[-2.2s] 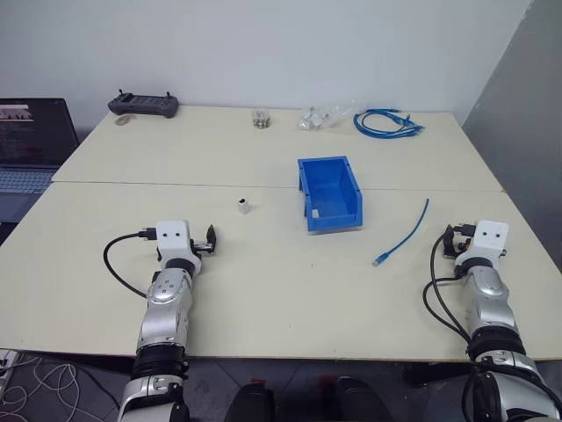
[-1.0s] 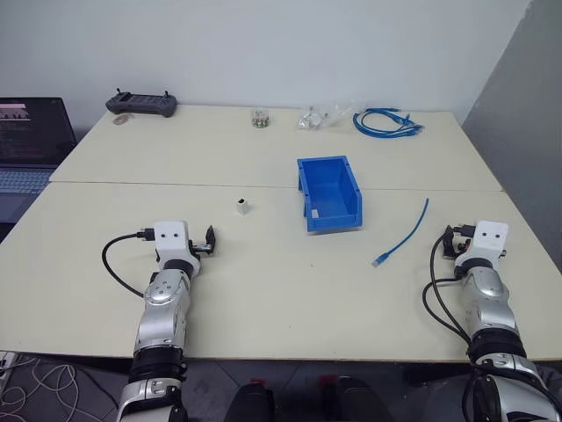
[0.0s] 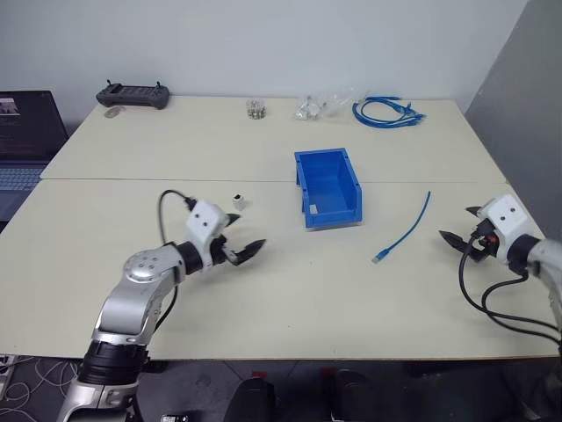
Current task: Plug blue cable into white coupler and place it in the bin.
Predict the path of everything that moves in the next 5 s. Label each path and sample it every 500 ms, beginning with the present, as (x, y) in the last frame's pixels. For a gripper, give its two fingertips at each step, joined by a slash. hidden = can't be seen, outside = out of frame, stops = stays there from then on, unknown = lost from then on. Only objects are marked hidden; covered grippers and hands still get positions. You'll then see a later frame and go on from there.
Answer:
short blue network cable: (407, 232) (410, 231) (408, 231) (407, 232) (392, 229) (352, 242) (330, 258) (332, 258) (332, 259) (337, 263) (358, 258)
left gripper: (241, 215)/(267, 239) (311, 238)/(324, 277) (307, 245)/(321, 285) (307, 249)/(322, 290) (303, 254)/(319, 296) (258, 278)/(283, 312) (240, 287)/(266, 316) (264, 270)/(279, 302) (281, 272)/(289, 298) (289, 281)/(293, 297) (302, 274)/(305, 281)
right gripper: (438, 230)/(465, 208) (402, 259)/(398, 226) (398, 262)/(391, 235) (390, 260)/(385, 243) (364, 248)/(363, 243) (320, 261)/(318, 255) (311, 284)/(311, 270) (339, 299)/(343, 269) (353, 296)/(363, 266) (358, 289)/(373, 263) (349, 280)/(363, 259)

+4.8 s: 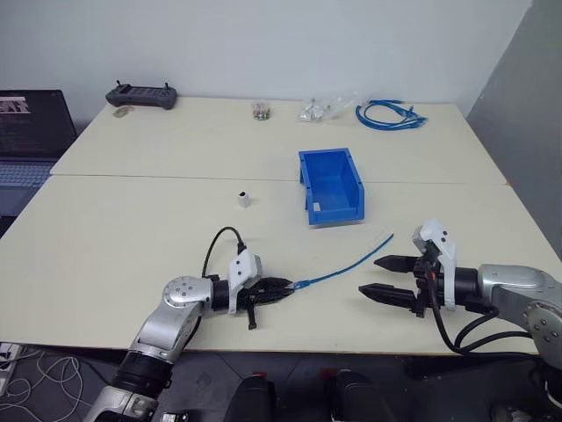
short blue network cable: (344, 268) (385, 237) (384, 237) (385, 237) (385, 237) (386, 236) (386, 234) (389, 235) (391, 236) stops
left gripper: (293, 282)/(295, 290) (320, 257)/(324, 262) (326, 256)/(328, 261) (332, 256)/(335, 260) (331, 254)/(334, 259) (331, 253)/(334, 258) (331, 252)/(334, 258) (333, 255)/(335, 258) (334, 256)/(337, 259) (334, 256)/(338, 259) (323, 273)/(328, 287)
right gripper: (357, 288)/(373, 262) (334, 266)/(342, 252) (327, 260)/(331, 248) (332, 251)/(330, 246) (330, 256)/(333, 251) (331, 256)/(334, 251) (332, 256)/(335, 251) (336, 248)/(334, 244) (339, 251)/(337, 246) (337, 254)/(337, 251) (336, 256)/(336, 252)

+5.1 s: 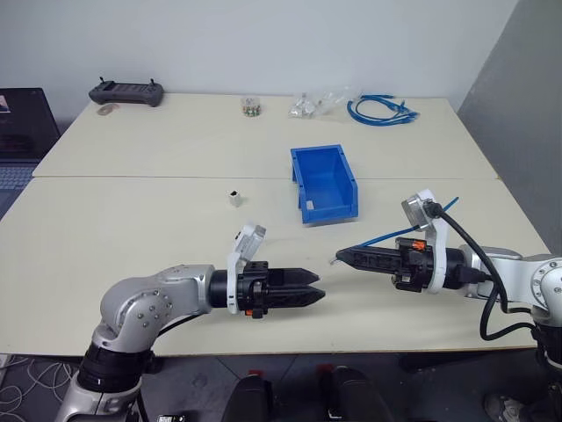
short blue network cable: (394, 234) (397, 232) (405, 227) (411, 227) (412, 225) (403, 219) (381, 204) (373, 213) (363, 218) (354, 224) (347, 227)
white coupler: (234, 200) (244, 196) hidden hidden hidden hidden (304, 275) (311, 280) (308, 284) (305, 288) (303, 290)
left gripper: (320, 278)/(326, 294) (254, 235)/(283, 246) (232, 211)/(268, 204) (232, 202)/(261, 192) (240, 200)/(252, 196) (243, 217)/(256, 218) (306, 270)/(313, 287) (314, 275)/(318, 294) (311, 279)/(314, 298) (308, 283)/(311, 302) (305, 285)/(309, 304)
right gripper: (335, 256)/(336, 252) (338, 254)/(339, 250) (344, 250)/(344, 246) (348, 249)/(349, 245) (347, 247)/(348, 244) (337, 246)/(338, 242) (317, 254)/(319, 247) (320, 267)/(321, 259) (314, 273)/(315, 265) (308, 279)/(309, 271) (304, 283)/(305, 275)

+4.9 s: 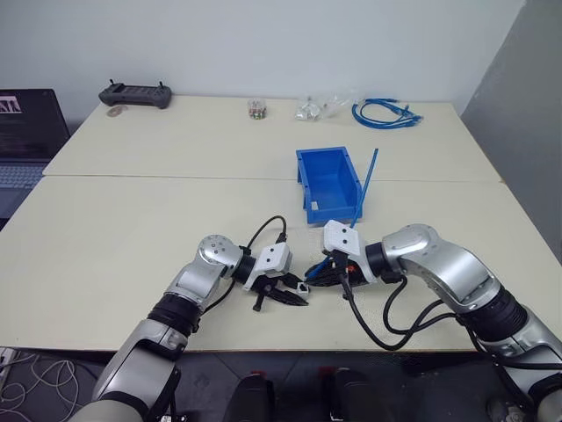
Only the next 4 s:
short blue network cable: (348, 227) (344, 229) (340, 232) (336, 235) (333, 237) (370, 226) (395, 134) (370, 150) (363, 168)
white coupler: (303, 290) (301, 291) (300, 292) (298, 294) (297, 295) (320, 282) (323, 181) (321, 195) (321, 198)
left gripper: (306, 285)/(309, 304) (304, 286)/(307, 304) (302, 287)/(306, 305) (300, 288)/(304, 306) (299, 288)/(303, 307) (294, 269)/(300, 301) (278, 180)/(308, 206) (279, 184)/(314, 201) (271, 181)/(306, 191)
right gripper: (305, 282)/(306, 274) (301, 285)/(302, 276) (299, 288)/(300, 279) (297, 291)/(298, 283) (295, 294)/(297, 286) (321, 275)/(323, 267) (328, 173)/(332, 168) (321, 160)/(321, 155) (370, 206)/(386, 186)

